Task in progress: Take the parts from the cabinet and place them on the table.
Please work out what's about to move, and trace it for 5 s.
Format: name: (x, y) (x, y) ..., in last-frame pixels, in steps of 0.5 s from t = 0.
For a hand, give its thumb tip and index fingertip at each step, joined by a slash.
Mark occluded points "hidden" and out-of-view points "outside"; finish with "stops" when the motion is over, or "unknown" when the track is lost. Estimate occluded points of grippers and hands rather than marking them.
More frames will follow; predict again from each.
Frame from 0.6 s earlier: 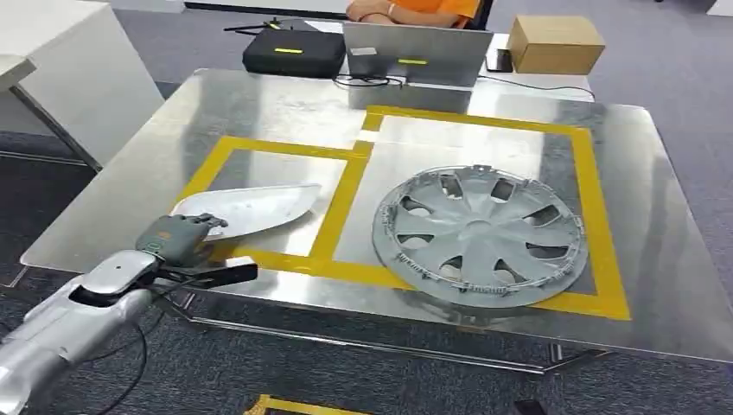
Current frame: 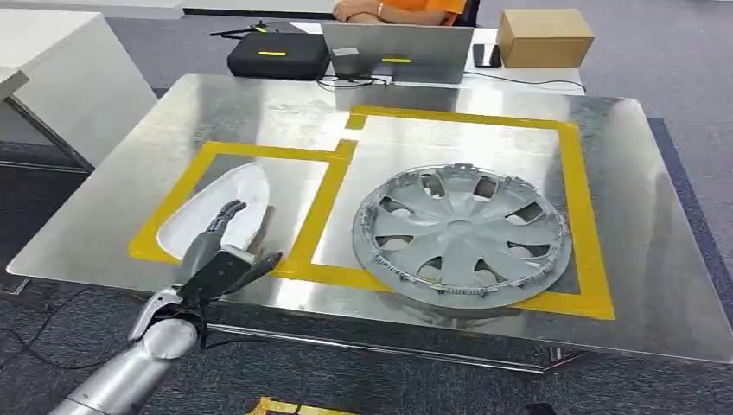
white side mirror cover: (218, 213) (220, 221) (223, 229) (241, 225) (243, 219) (242, 213) (227, 204) (233, 191) (233, 177) (239, 165) (211, 165)
left robot hand: (279, 256)/(244, 204) (226, 243)/(198, 205) (173, 231)/(151, 206) (169, 230)/(147, 207) (159, 231)/(135, 210) (147, 233)/(120, 212) (149, 234)/(124, 213) (150, 235)/(127, 213) (164, 232)/(145, 216) (180, 235)/(163, 219) (193, 241)/(178, 224)

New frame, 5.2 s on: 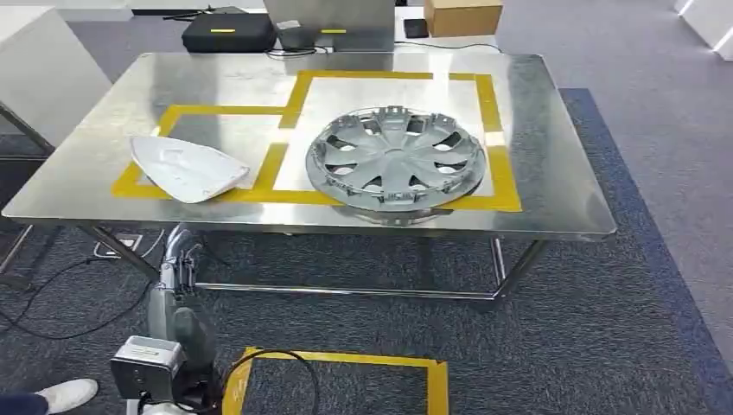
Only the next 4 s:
white side mirror cover: (188, 169) (148, 174) (127, 177) (139, 161) (141, 147) (149, 132) (156, 118) (144, 112) (133, 106)

